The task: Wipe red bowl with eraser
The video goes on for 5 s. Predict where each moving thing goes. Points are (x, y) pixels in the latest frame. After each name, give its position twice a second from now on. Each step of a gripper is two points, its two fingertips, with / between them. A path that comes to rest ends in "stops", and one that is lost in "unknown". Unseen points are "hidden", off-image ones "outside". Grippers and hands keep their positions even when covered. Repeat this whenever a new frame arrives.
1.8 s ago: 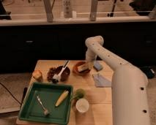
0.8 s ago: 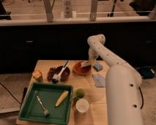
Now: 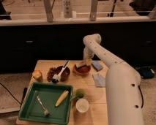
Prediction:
whiteboard eraser: (82, 65) (85, 68) (89, 66) (85, 65) (82, 65) (84, 67) (86, 67) (85, 65) (81, 66) (81, 68) (83, 68)
red bowl: (82, 68) (82, 68) (82, 68) (82, 68) (82, 68) (81, 68) (79, 69) stops
robot's right gripper: (84, 63)/(83, 62) (86, 66)/(86, 65) (90, 65)/(90, 64) (87, 61)/(87, 60) (83, 63)/(82, 62) (85, 66)/(84, 65) (88, 66)/(88, 65) (87, 63)/(86, 62) (82, 64)/(81, 63) (81, 67)/(80, 66) (86, 66)/(85, 65)

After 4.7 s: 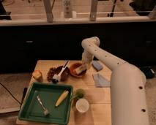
whiteboard eraser: (82, 69) (83, 67) (79, 66) (81, 67) (83, 69) (82, 66) (79, 67) (83, 68) (86, 67) stops
robot's right gripper: (83, 67)/(82, 66) (85, 65)/(84, 64) (80, 64)/(80, 63) (79, 67)/(79, 66) (85, 67)/(84, 66) (84, 64)/(83, 63) (79, 65)/(79, 64) (85, 66)/(84, 65) (87, 65)/(86, 64) stops

